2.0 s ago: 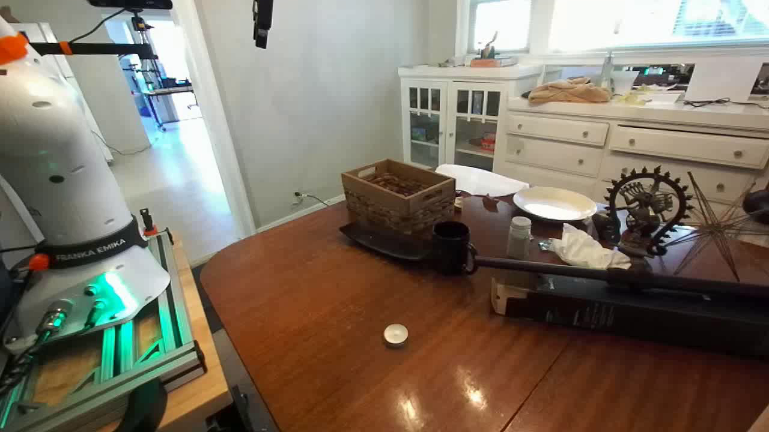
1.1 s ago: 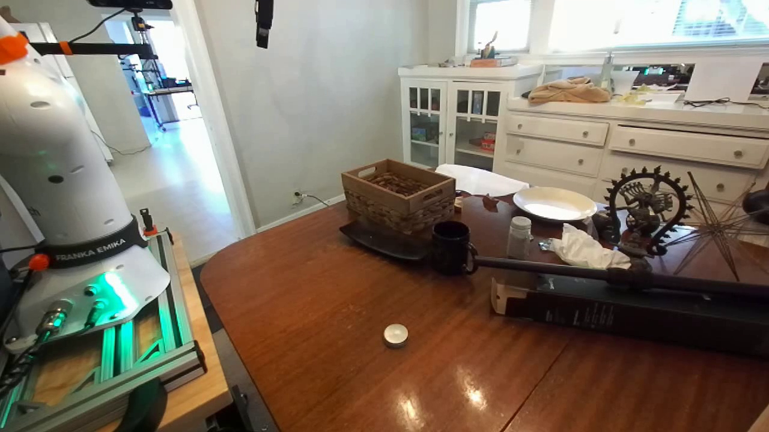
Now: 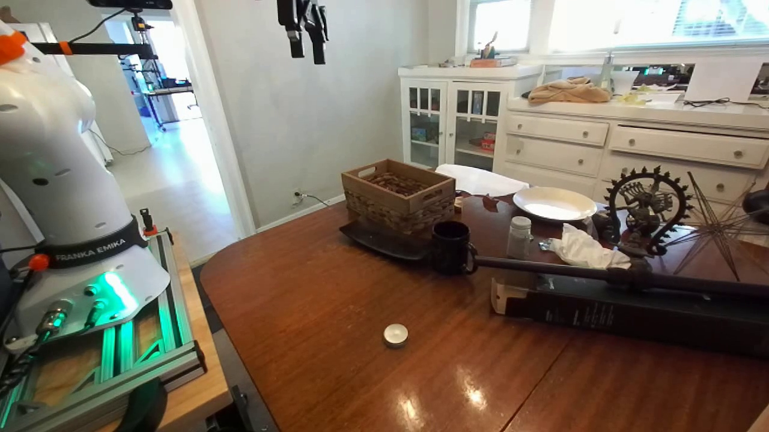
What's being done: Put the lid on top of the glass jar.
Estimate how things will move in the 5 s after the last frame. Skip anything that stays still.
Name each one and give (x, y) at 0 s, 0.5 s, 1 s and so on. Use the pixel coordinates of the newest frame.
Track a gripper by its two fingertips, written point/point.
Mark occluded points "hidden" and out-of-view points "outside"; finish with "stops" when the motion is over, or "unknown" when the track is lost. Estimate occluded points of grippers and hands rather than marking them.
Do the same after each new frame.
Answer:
gripper: (300, 57)/(320, 64) (298, 61)/(319, 67) (287, 82)/(316, 92) (303, 94)/(330, 100) (305, 108)/(335, 113) (318, 138)/(348, 139) (320, 141)/(349, 141) (309, 168)/(350, 169) (302, 211)/(353, 208) (301, 229)/(353, 227) (320, 243)/(365, 230)

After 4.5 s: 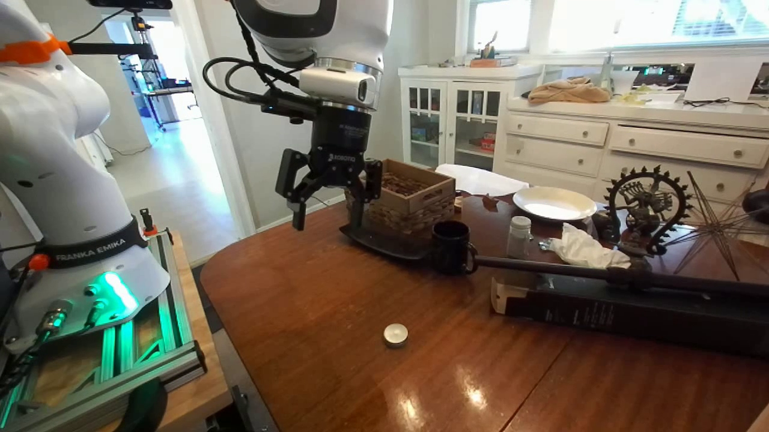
gripper: (301, 229)/(353, 227) (322, 244)/(365, 231) (331, 269)/(361, 242) (338, 273)/(364, 245) (364, 278)/(368, 245) (360, 290)/(353, 253) (360, 330)/(355, 288) (372, 336)/(369, 293) (372, 336)/(369, 293) (364, 351)/(363, 306) (367, 350)/(361, 307)

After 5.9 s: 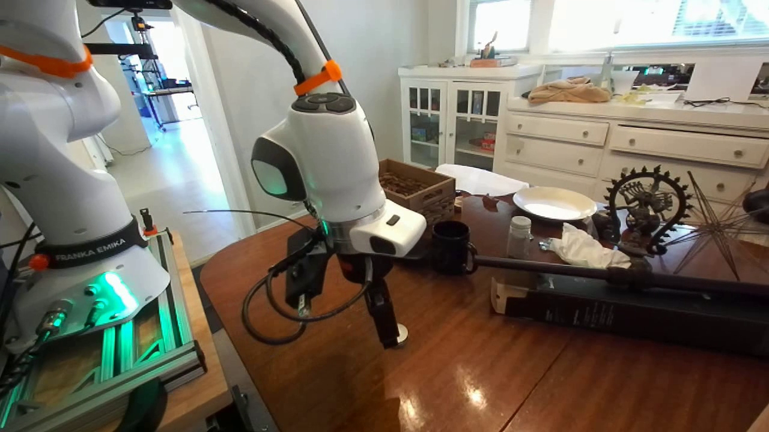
small silver lid: (395, 335) (395, 335) (395, 335) (395, 335) (399, 333) (406, 328) (427, 309) (454, 279) (468, 261) (474, 252) (482, 237)
gripper: (391, 343)/(377, 304) (386, 358)/(373, 319) (391, 361)/(376, 323) (399, 351)/(385, 314) (402, 354)/(392, 327) (406, 348)/(399, 329) (433, 318)/(424, 301) (455, 283)/(445, 269) (468, 265)/(458, 253) (474, 257)/(465, 246) (487, 240)/(476, 230)

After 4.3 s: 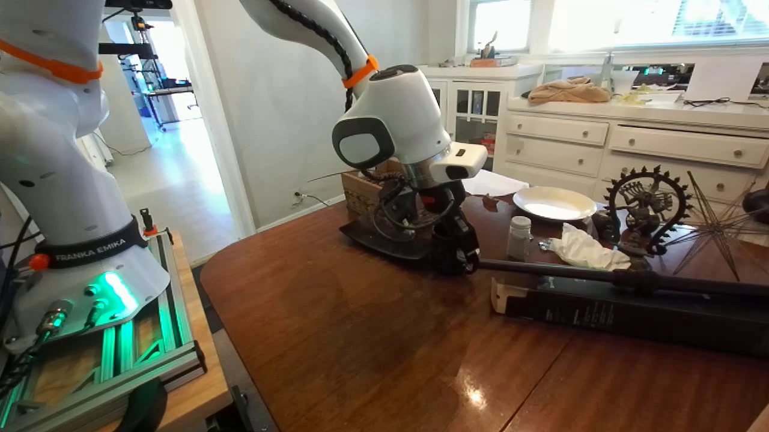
small silver lid: (471, 258) (481, 239) (484, 236) (485, 234) (490, 232) (504, 233) (511, 224) (517, 220) stops
gripper: (473, 260)/(463, 249) (483, 246)/(473, 235) (487, 241)/(477, 230) (487, 241)/(477, 230) (492, 238)/(482, 228) (506, 239)/(495, 229) (517, 227)/(506, 217) (520, 225)/(508, 216) (527, 225)/(515, 216) stops

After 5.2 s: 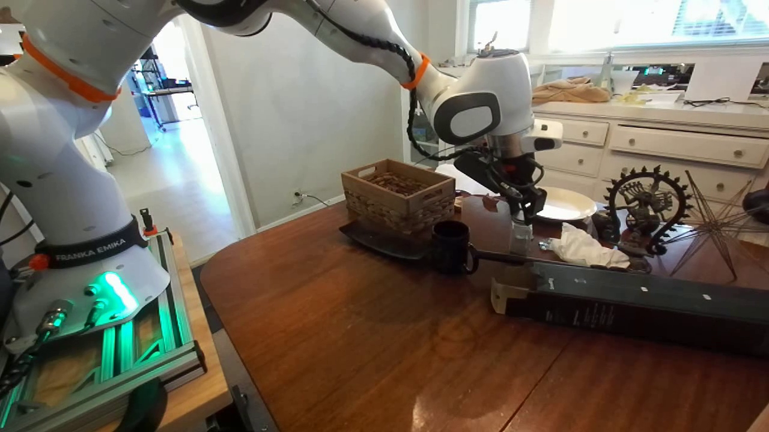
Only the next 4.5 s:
gripper: (530, 223)/(516, 215) (530, 223)/(516, 216) (529, 223)/(515, 216) (529, 224)/(514, 216) (526, 234)/(504, 221) (528, 237)/(500, 221) (534, 221)/(505, 206) (513, 223)/(483, 205) (492, 220)/(460, 201) (484, 215)/(453, 196)

